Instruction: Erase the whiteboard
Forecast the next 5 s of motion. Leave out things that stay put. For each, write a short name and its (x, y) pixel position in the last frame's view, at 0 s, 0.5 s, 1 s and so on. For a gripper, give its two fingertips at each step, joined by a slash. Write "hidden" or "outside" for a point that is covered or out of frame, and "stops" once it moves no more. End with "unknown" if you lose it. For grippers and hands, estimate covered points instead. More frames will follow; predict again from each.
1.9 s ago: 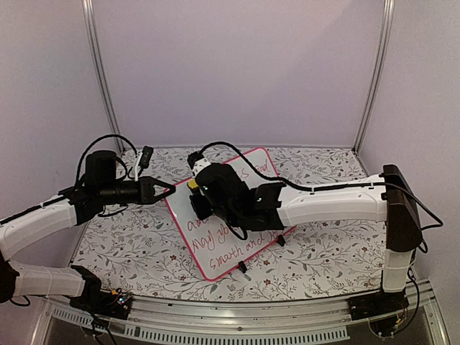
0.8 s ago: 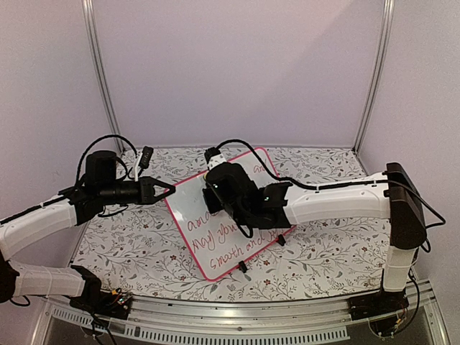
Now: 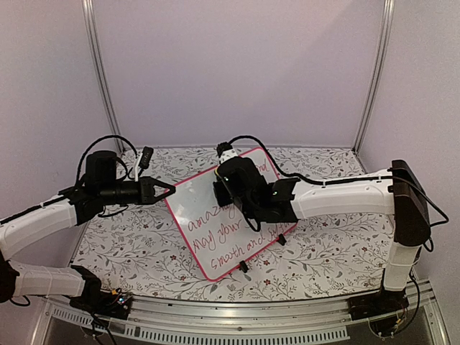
yellow and black eraser: (221, 178) (215, 181) (203, 187) (196, 192) (204, 186) (206, 185) (190, 200) (184, 205) (197, 193) (201, 190) (187, 207)
robot's right gripper: (220, 179)/(229, 176) (211, 184)/(220, 181) (199, 189)/(208, 185) (191, 194)/(200, 189) (202, 187)/(211, 183) (207, 185)/(216, 182) (184, 203)/(193, 199) (182, 206)/(191, 201) (199, 191)/(209, 187) (200, 190)/(209, 186) (183, 212)/(192, 206)

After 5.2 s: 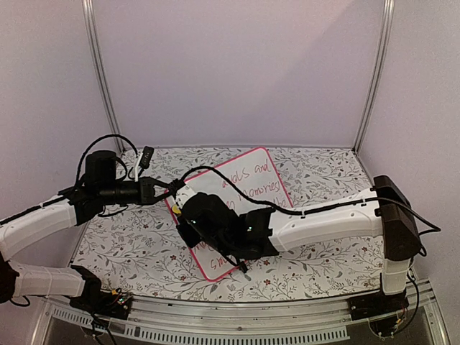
yellow and black eraser: (181, 215) (195, 199) (244, 164) (237, 195) (231, 196) (228, 189) (235, 192) (239, 194) (234, 185) (235, 169) (265, 164)
robot's left gripper: (174, 189)/(174, 189) (174, 189)/(175, 189) (174, 189)/(175, 189) (174, 189)/(175, 189) (174, 190)/(175, 190) (174, 190)/(174, 190) (174, 190)/(175, 190) (174, 190)/(175, 190) (174, 190)/(175, 190) (172, 188)/(177, 189) (182, 146)/(196, 144)
robot's right gripper: (178, 216)/(187, 210) (182, 199)/(192, 193) (241, 165)/(251, 162) (233, 197)/(241, 193) (228, 199)/(236, 195) (220, 181)/(228, 178) (227, 187)/(235, 183) (236, 196)/(244, 192) (225, 181)/(233, 177) (232, 168)/(240, 165) (261, 166)/(270, 163)

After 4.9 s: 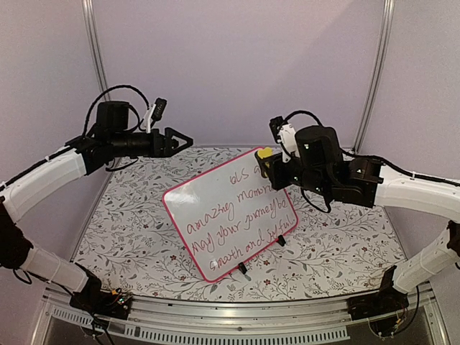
yellow and black eraser: (266, 162) (261, 176) (256, 182) (252, 186) (247, 190) (241, 192) (235, 183) (235, 180) (239, 185) (238, 180) (242, 181)
robot's left gripper: (178, 144)/(191, 143) (192, 165)/(201, 165) (197, 172)/(205, 172) (203, 177)/(206, 177) stops
robot's right gripper: (261, 162)/(270, 159) (256, 177)/(265, 174) (252, 184)/(261, 180) (248, 186)/(257, 182) (243, 190)/(252, 186) (238, 194)/(247, 190) (230, 184)/(239, 179) (231, 182)/(240, 178) (242, 196)/(251, 192) (235, 182)/(244, 178) (232, 174)/(241, 171)

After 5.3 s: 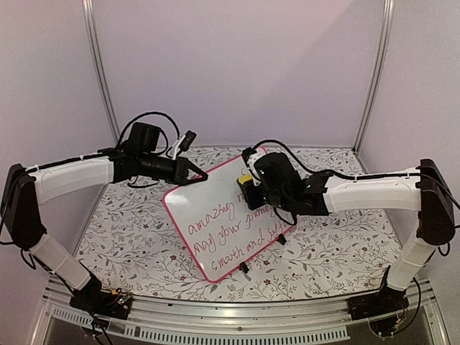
yellow and black eraser: (247, 187) (245, 183) (239, 174) (243, 178) (252, 188) (249, 180) (245, 174) (253, 184) (252, 181) (249, 174) (249, 173)
robot's right gripper: (243, 188)/(252, 184) (249, 194)/(258, 190) (235, 175)/(244, 172) (238, 178)/(247, 175) (250, 190)/(258, 187) (246, 186)/(255, 182) (241, 174)/(250, 171) (250, 186)/(258, 183) (252, 188)/(260, 185) (245, 174)/(254, 170) (247, 175)/(256, 172)

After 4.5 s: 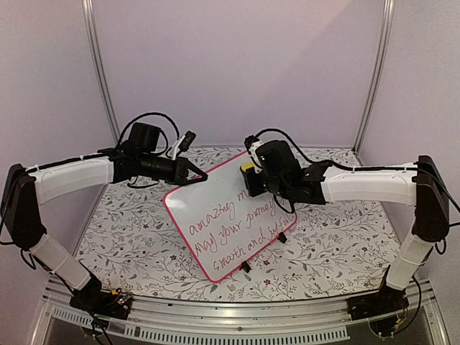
yellow and black eraser: (249, 174) (249, 173) (258, 185) (254, 178) (253, 172) (261, 183) (261, 173) (261, 169) (261, 169) (262, 168) (264, 172)
robot's right gripper: (246, 175)/(255, 172) (246, 174)/(255, 171) (256, 188)/(265, 186) (250, 178)/(258, 175) (249, 173)/(258, 170) (258, 184)/(267, 181) (257, 174)/(266, 172) (256, 171)/(265, 169) (261, 179)/(270, 177) (258, 170)/(266, 168) (259, 171)/(267, 169)

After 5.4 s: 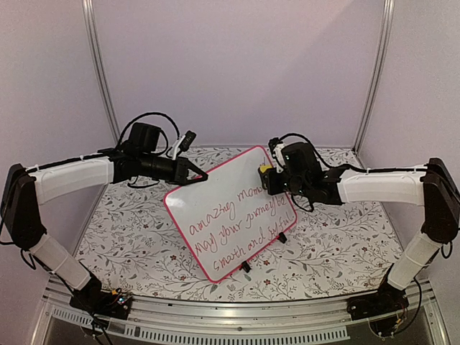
yellow and black eraser: (267, 176) (269, 181) (265, 170) (268, 175) (272, 179) (269, 164) (272, 170) (276, 178) (267, 160) (273, 171) (269, 164)
robot's right gripper: (263, 176)/(271, 175) (265, 181)/(273, 179) (261, 170)/(269, 169) (265, 175)/(273, 174) (270, 182)/(278, 181) (266, 164)/(274, 163) (270, 172)/(277, 171) (274, 180)/(281, 179) (261, 155)/(269, 154) (269, 173)/(277, 172) (265, 166)/(273, 165)

